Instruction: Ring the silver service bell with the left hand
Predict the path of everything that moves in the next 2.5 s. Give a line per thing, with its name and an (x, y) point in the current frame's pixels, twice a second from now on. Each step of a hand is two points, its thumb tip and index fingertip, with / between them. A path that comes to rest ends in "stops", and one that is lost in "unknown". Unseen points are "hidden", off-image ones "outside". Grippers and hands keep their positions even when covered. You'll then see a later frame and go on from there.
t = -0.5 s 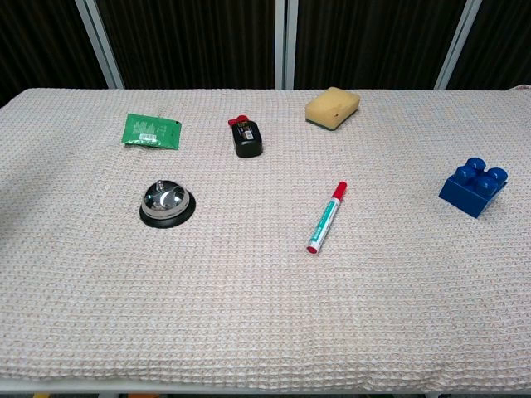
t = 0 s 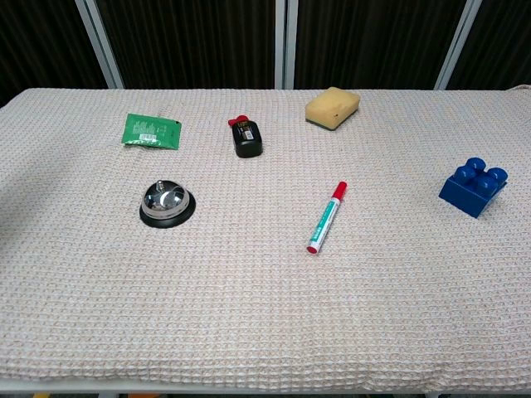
black and silver robot hand: outside (96, 170)/(85, 80) (168, 249)/(185, 168) (169, 258)/(183, 190) (173, 255)/(183, 186) (178, 248)/(186, 177)

